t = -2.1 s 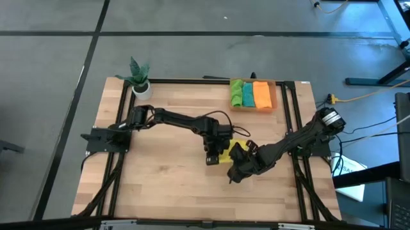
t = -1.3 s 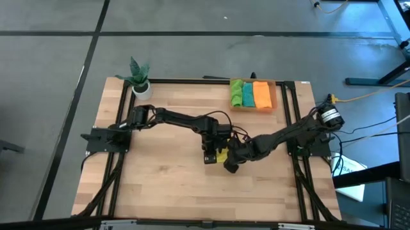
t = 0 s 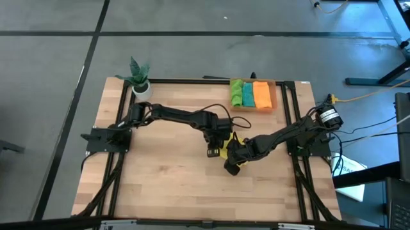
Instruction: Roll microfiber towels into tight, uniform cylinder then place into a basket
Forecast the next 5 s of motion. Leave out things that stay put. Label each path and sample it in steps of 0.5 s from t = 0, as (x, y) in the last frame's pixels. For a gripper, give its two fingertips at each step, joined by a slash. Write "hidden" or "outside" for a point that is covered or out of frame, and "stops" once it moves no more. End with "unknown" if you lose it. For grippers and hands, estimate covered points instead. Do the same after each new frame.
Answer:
yellow microfiber towel: (232, 149) (230, 152) (229, 154) (229, 155) (229, 155) (230, 155) (231, 155) (233, 155) (234, 155) (234, 157) (233, 160)
robot's left gripper: (217, 145)/(217, 148) (216, 136)/(216, 140) (214, 134)/(215, 137) (210, 133)/(210, 137) (214, 137)/(214, 140) (207, 154)/(205, 157) (211, 159)/(209, 161) (217, 160)/(215, 162) (216, 156)/(214, 159) (213, 158)/(213, 158) (202, 169)/(202, 169)
robot's right gripper: (232, 159)/(232, 159) (232, 162)/(233, 162) (230, 167)/(232, 163) (246, 152)/(250, 147) (245, 151)/(248, 146) (233, 176)/(233, 169) (234, 169)/(235, 163) (236, 173)/(236, 166) (235, 174)/(236, 167) (235, 173)/(236, 168) (236, 179)/(236, 179)

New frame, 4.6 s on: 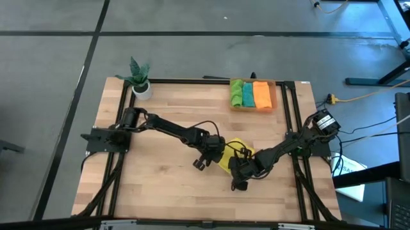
yellow microfiber towel: (234, 157) (233, 160) (232, 164) (231, 166) (231, 166) (231, 166) (231, 166) (232, 165) (233, 165) stops
robot's left gripper: (212, 158)/(212, 158) (203, 168)/(203, 168) (208, 164)/(208, 164) (207, 161)/(207, 161) (205, 161)/(205, 161) (204, 161)/(204, 161) (203, 160)/(203, 160) (203, 160)/(203, 160) (202, 164)/(202, 164) (203, 169)/(203, 169) (204, 170)/(204, 170)
robot's right gripper: (235, 173)/(236, 169) (235, 179)/(235, 179) (235, 181)/(236, 180) (233, 185)/(234, 181) (242, 200)/(242, 196) (242, 197)/(242, 191) (235, 191)/(234, 184) (236, 190)/(236, 183) (239, 181)/(239, 181) (237, 182)/(237, 182) (236, 183)/(236, 183)

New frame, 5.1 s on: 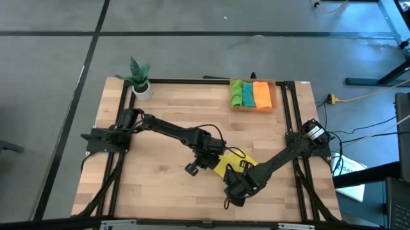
yellow microfiber towel: (234, 168) (235, 168) (236, 168) (237, 168) (238, 167) (240, 165) (241, 163) (242, 161) (243, 159) (245, 157) (244, 155)
robot's left gripper: (205, 168)/(205, 168) (211, 166)/(209, 169) (218, 172)/(215, 174) (219, 170)/(217, 173) (222, 167)/(221, 170) (222, 166)/(222, 166) (227, 161)/(227, 161) (229, 161)/(229, 161) (228, 161)/(228, 161) (233, 151)/(233, 151) (233, 145)/(233, 145)
robot's right gripper: (236, 183)/(236, 183) (239, 183)/(239, 183) (238, 182)/(238, 182) (238, 179)/(238, 179) (238, 179)/(238, 179) (240, 178)/(240, 178) (242, 177)/(242, 177) (245, 173)/(245, 173) (250, 169)/(250, 169) (251, 166)/(251, 166) (253, 162)/(253, 162)

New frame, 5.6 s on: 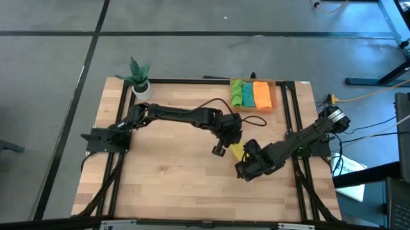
yellow microfiber towel: (244, 153) (243, 154) (243, 155) (246, 154) (250, 155) (256, 160) (256, 160) (256, 160) (255, 162) (254, 162) (248, 157)
robot's left gripper: (233, 143)/(233, 143) (231, 151)/(231, 151) (234, 151)/(234, 151) (236, 147)/(236, 147) (235, 140)/(234, 143) (230, 123)/(230, 126) (217, 124)/(217, 127) (213, 129)/(213, 132) (213, 131)/(213, 135) stops
robot's right gripper: (252, 162)/(252, 162) (251, 165)/(251, 165) (254, 163)/(254, 163) (259, 164)/(259, 164) (258, 164)/(259, 164) (256, 165)/(262, 164) (257, 157)/(262, 155) (255, 157)/(259, 154) (250, 160)/(255, 158) (252, 159)/(254, 158) (248, 154)/(248, 154)

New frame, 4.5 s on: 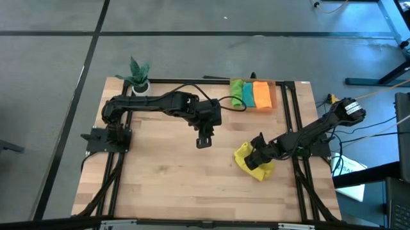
yellow microfiber towel: (254, 162) (248, 157) (231, 158) (220, 156) (210, 155) (201, 153) stops
robot's left gripper: (213, 131)/(213, 135) (212, 132)/(212, 135) (200, 142)/(200, 145) (182, 145)/(183, 148) (173, 143)/(175, 147) (173, 144)/(175, 148) (166, 152)/(167, 156) (159, 159)/(161, 163) (166, 161)/(167, 165) (176, 162)/(177, 166) (177, 160)/(177, 163)
robot's right gripper: (252, 159)/(254, 158) (248, 154)/(248, 154) (226, 155)/(226, 155) (205, 151)/(205, 150) (199, 152)/(199, 150) (198, 151)/(198, 146) (224, 153)/(223, 148) (225, 165)/(224, 159) (221, 171)/(219, 165) stops

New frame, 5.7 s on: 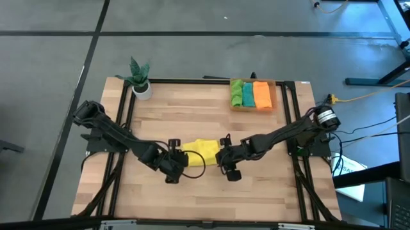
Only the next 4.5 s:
yellow microfiber towel: (201, 153) (200, 153) (200, 153) (200, 154) (200, 157) (197, 160) (193, 157) (191, 153) stops
robot's left gripper: (184, 158)/(184, 164) (185, 158)/(185, 163) (186, 162)/(185, 167) (185, 163)/(185, 166) (183, 174)/(183, 174) (181, 173)/(181, 173) (176, 171)/(176, 171) (181, 163)/(181, 163) (179, 168)/(179, 168) (179, 168)/(179, 168)
robot's right gripper: (219, 167)/(218, 161) (215, 165)/(214, 159) (215, 165)/(214, 160) (215, 163)/(215, 161) (216, 167)/(215, 167) (213, 168)/(213, 168) (204, 156)/(204, 156) (202, 151)/(202, 151) (195, 150)/(195, 150) (199, 150)/(199, 149)

